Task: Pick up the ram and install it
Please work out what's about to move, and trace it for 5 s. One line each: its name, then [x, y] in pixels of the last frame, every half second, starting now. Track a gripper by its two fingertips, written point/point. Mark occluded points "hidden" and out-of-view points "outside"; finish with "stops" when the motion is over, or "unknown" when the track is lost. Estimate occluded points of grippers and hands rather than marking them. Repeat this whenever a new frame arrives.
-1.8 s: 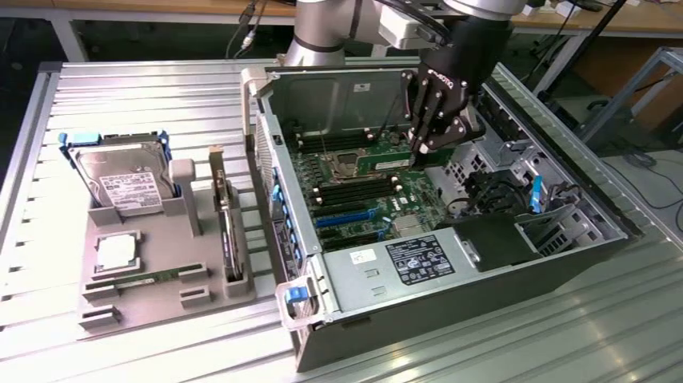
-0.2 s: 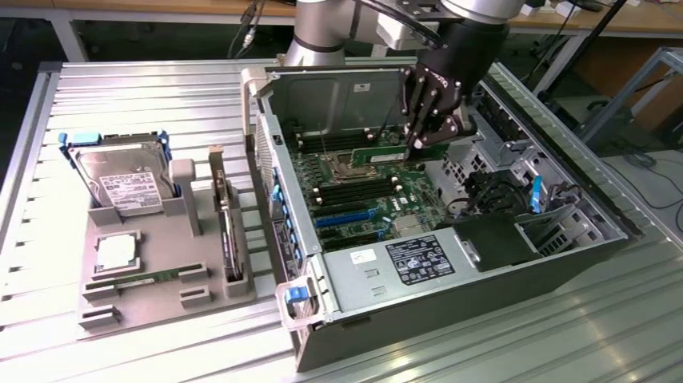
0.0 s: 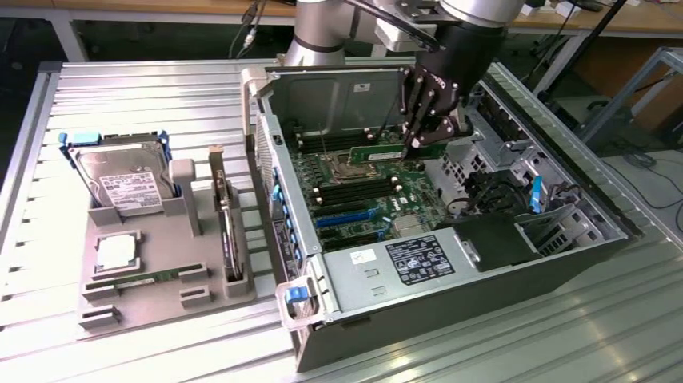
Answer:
green RAM stick: [397, 152] [390, 143] [384, 140] [380, 140] [379, 143] [377, 146] [376, 151] [374, 157] [373, 160] [370, 163] [365, 166]
gripper: [392, 174]/[393, 176] [383, 163]/[384, 165] [377, 160]/[378, 162] [377, 160]/[378, 162] [377, 160]/[378, 162] [375, 164]/[376, 166] [372, 172]/[373, 174] [370, 177]/[371, 179] [371, 180]/[372, 182] [365, 179]/[366, 181] [362, 182]/[363, 184]

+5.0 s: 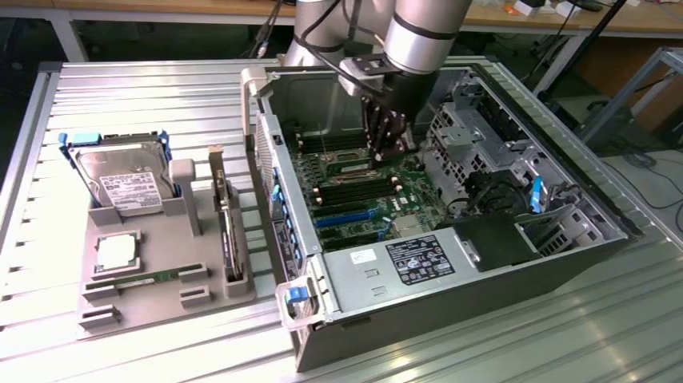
green RAM stick: [365, 166] [364, 169] [363, 173] [362, 176] [361, 180] [360, 181] [359, 184] stops
gripper: [362, 182]/[363, 184] [356, 188]/[357, 190] [357, 190]/[358, 192] [359, 195]/[360, 197] [359, 196]/[360, 198] [358, 198]/[359, 200] [358, 200]/[359, 201] stops

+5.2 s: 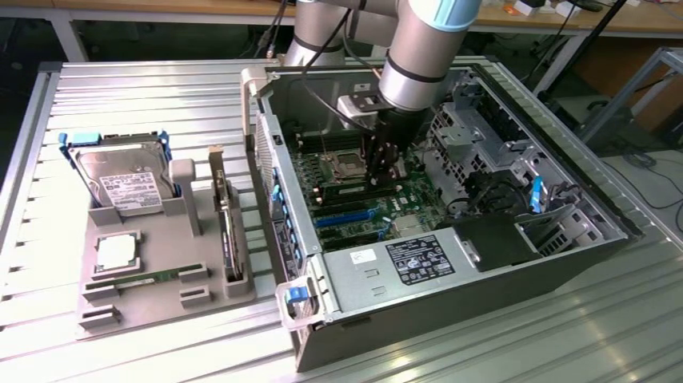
gripper: [358, 205]/[359, 206] [358, 204]/[359, 206] [358, 205]/[359, 207] [359, 205]/[360, 207] [359, 205]/[360, 207] [359, 207]/[360, 208] [359, 203]/[361, 208] [365, 189]/[366, 189] [382, 188]/[382, 188] [393, 186]/[394, 187] [393, 186]/[394, 187]

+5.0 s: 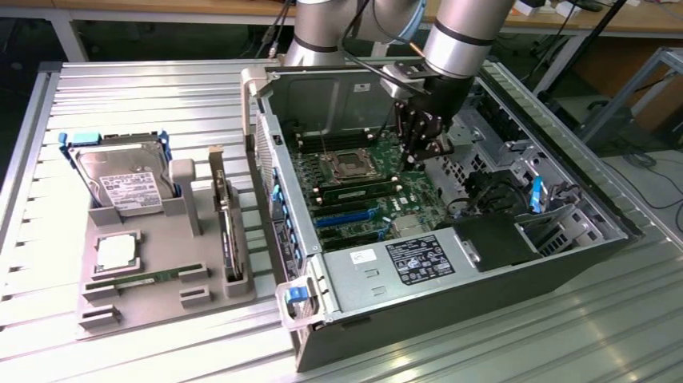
gripper: [393, 186]/[394, 187] [393, 186]/[394, 187] [395, 182]/[395, 182] [396, 178]/[396, 178] [398, 174]/[398, 174] [398, 174]/[398, 174] [398, 174]/[398, 174] [397, 176]/[397, 176] [394, 185]/[394, 185] [387, 195]/[388, 195] [386, 198]/[386, 199]

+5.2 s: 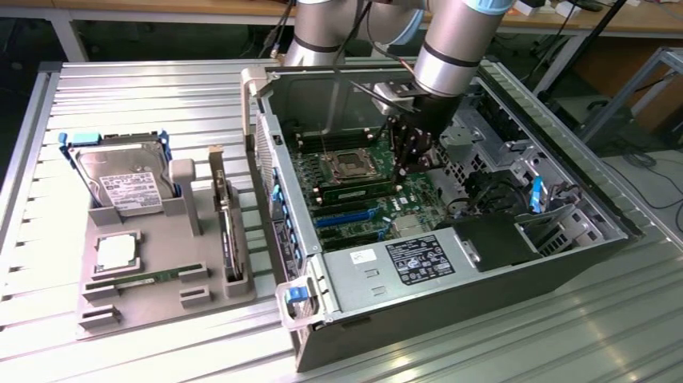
gripper: [386, 199]/[386, 199] [385, 202]/[385, 202] [385, 201]/[385, 201] [371, 198]/[371, 198] [355, 200]/[355, 201] [338, 203]/[338, 204] [321, 201]/[321, 201] [320, 202]/[320, 203] [319, 206]/[320, 206] stops

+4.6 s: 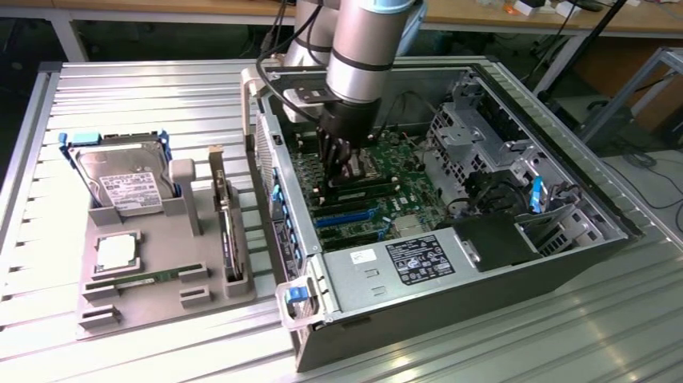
gripper: [318, 210]/[319, 210] [319, 208]/[319, 208] [333, 203]/[334, 203] [354, 199]/[354, 199] [368, 188]/[368, 188] [386, 174]/[387, 175] [392, 162]/[392, 162] [395, 155]/[395, 155] stops

